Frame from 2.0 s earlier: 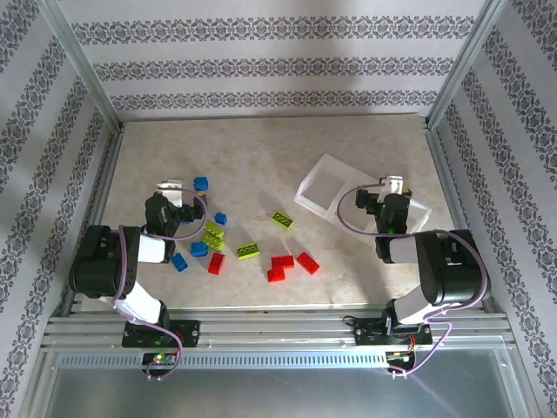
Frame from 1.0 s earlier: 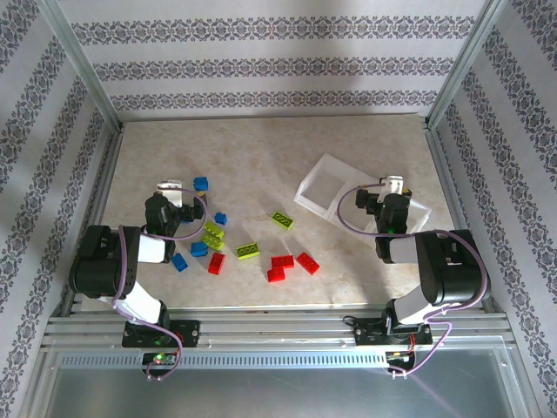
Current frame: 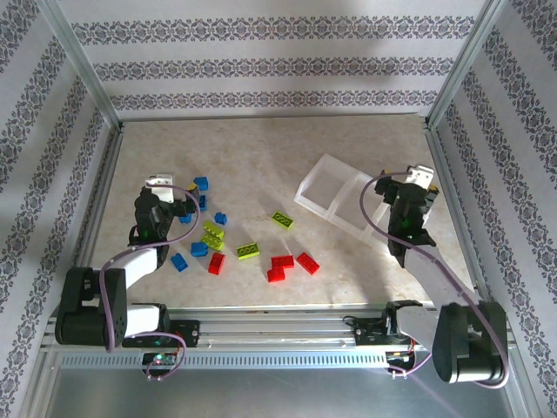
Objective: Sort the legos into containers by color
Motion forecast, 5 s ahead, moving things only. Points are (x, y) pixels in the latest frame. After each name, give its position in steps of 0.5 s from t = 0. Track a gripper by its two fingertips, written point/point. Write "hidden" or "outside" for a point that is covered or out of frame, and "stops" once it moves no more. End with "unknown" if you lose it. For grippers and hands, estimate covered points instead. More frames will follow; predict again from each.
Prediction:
white three-compartment tray: (362, 207) (362, 207) (362, 207) (354, 202) (346, 196) (324, 185) (295, 174) (285, 173) stops
robot's left gripper: (161, 184)/(191, 185) (157, 186)/(189, 186) (157, 184)/(188, 183) (153, 183)/(185, 182) (153, 183)/(185, 182) (152, 182)/(184, 181) (151, 181)/(183, 180) (151, 185)/(182, 182) (151, 179)/(181, 171) (174, 184)/(201, 177) (184, 180)/(206, 175)
robot's right gripper: (391, 173)/(423, 184) (419, 205)/(442, 224) (412, 227)/(429, 244) (407, 230)/(418, 239) (403, 226)/(407, 229) (376, 203)/(380, 204) (346, 176)/(351, 176) (333, 172)/(340, 172) (332, 166)/(352, 165) (337, 180)/(368, 183) (341, 180)/(372, 188)

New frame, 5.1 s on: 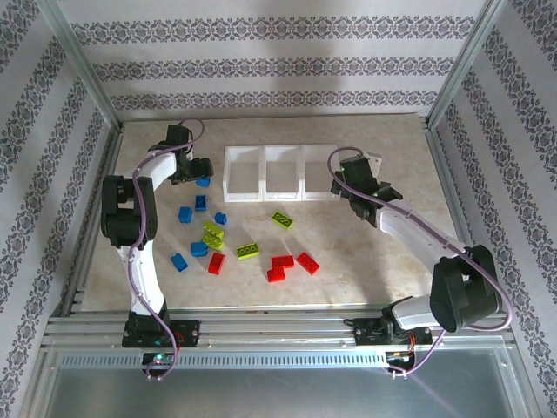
blue lego brick: (203, 181) (204, 185) (198, 189) (206, 178) (228, 173) (245, 179) (251, 185) stops
robot's left gripper: (185, 179)/(207, 174) (190, 185)/(210, 182) (195, 187)/(203, 186) (196, 170)/(205, 169) (233, 168)/(242, 168) (240, 175)/(250, 176) (238, 171)/(253, 172) (208, 162)/(239, 163) (165, 195)/(197, 190) (163, 216)/(191, 210) (168, 221)/(193, 216)
robot's right gripper: (344, 180)/(375, 187) (348, 181)/(379, 190) (351, 180)/(383, 190) (353, 180)/(385, 191) (355, 181)/(386, 193) (356, 182)/(387, 193) (357, 182)/(388, 194) (358, 182)/(389, 194) (358, 181)/(389, 193) stops

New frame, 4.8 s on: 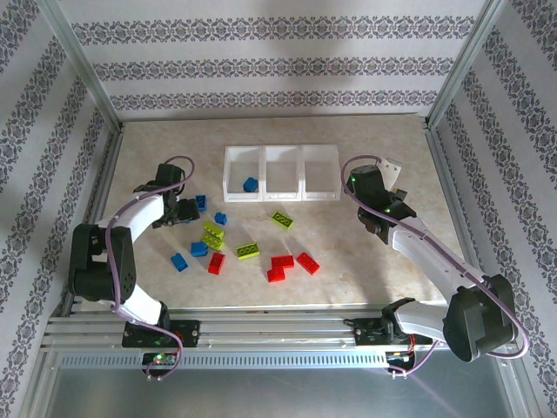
blue lego brick: (185, 215) (185, 215) (183, 216) (182, 212) hidden hidden hidden (238, 170) stops
robot's left gripper: (165, 221)/(191, 215) (170, 220)/(194, 215) (174, 217)/(189, 214) (177, 215)/(187, 213) (185, 196)/(195, 194) (232, 166)/(242, 166) (239, 164)/(250, 165) (237, 165)/(251, 166) (213, 160)/(243, 161) (178, 191)/(208, 186) (179, 206)/(208, 201)

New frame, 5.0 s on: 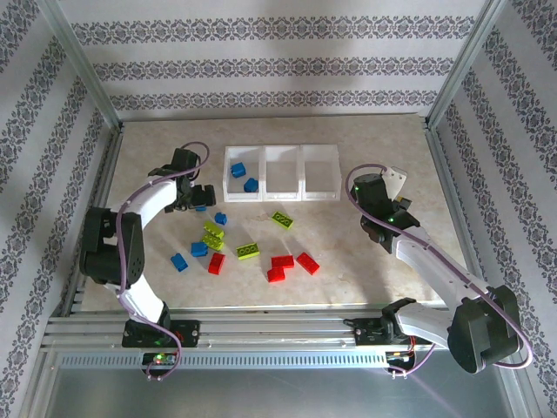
blue lego brick: (201, 203) (201, 203) (201, 203) (198, 204) hidden hidden hidden hidden hidden (245, 180) (245, 180)
robot's left gripper: (179, 206)/(208, 201) (185, 208)/(211, 204) (190, 206)/(207, 204) (194, 205)/(204, 204) (195, 204)/(203, 203) (192, 188)/(201, 187) (220, 174)/(229, 174) (237, 162)/(247, 163) (235, 165)/(250, 167) (219, 157)/(249, 160) (192, 167)/(223, 165)
robot's right gripper: (365, 185)/(396, 199) (365, 185)/(396, 199) (365, 185)/(395, 199) (365, 185)/(395, 199) (365, 185)/(395, 199) (365, 184)/(396, 199) (350, 191)/(381, 202) (325, 216)/(357, 219) (311, 245)/(337, 243) (305, 245)/(330, 242) (284, 227)/(306, 222)

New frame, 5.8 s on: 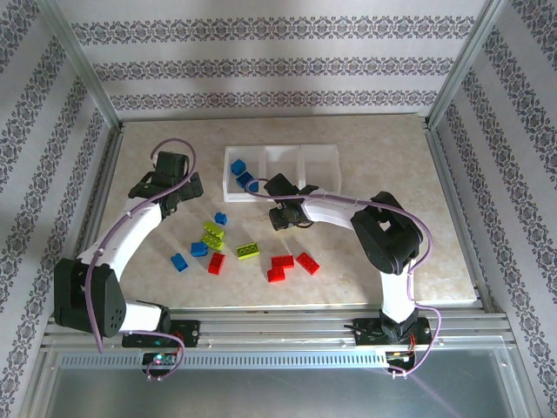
lime green lego brick: (284, 219) hidden hidden (282, 179) stops
robot's left gripper: (160, 192)/(192, 184) (152, 199)/(183, 189) (150, 202)/(182, 192) (151, 205)/(182, 194) (151, 206)/(182, 195) (153, 207)/(184, 197) (158, 234)/(188, 223) (164, 265)/(186, 252) (170, 272)/(188, 260) (175, 269)/(186, 262) (172, 245)/(181, 241)
robot's right gripper: (279, 221)/(291, 217) (278, 214)/(285, 211) (271, 175)/(278, 173) (280, 173)/(287, 172) (279, 177)/(290, 175) (277, 178)/(290, 175) (268, 171)/(291, 167) (278, 185)/(309, 180) (291, 202)/(322, 199) (303, 239)/(334, 232) (308, 260)/(337, 252)

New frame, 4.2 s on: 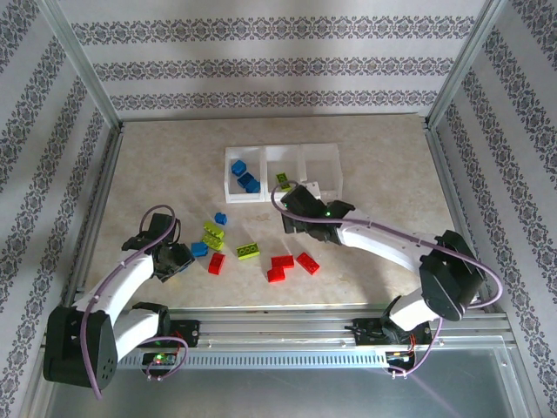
blue lego brick: (179, 262) hidden hidden hidden hidden (249, 173) stops
red lego brick: (308, 263) (308, 263) (308, 263) (308, 263) (308, 263) hidden hidden (309, 265) (310, 260) (313, 248) hidden
robot's left gripper: (172, 271)/(187, 261) (176, 266)/(184, 261) (173, 229)/(182, 225) (222, 179)/(232, 178) (240, 164)/(249, 164) (239, 163)/(252, 163) (231, 155)/(250, 156) (208, 158)/(239, 157) (168, 170)/(200, 162) (155, 182)/(187, 173) (154, 195)/(185, 183)
robot's right gripper: (292, 217)/(324, 212) (305, 248)/(335, 241) (308, 262)/(337, 255) (307, 264)/(335, 257) (304, 266)/(329, 259) (302, 268)/(322, 261) (303, 267)/(318, 262) (304, 266)/(312, 263) (308, 258)/(315, 255) (312, 240)/(319, 239) (320, 189)/(328, 189)

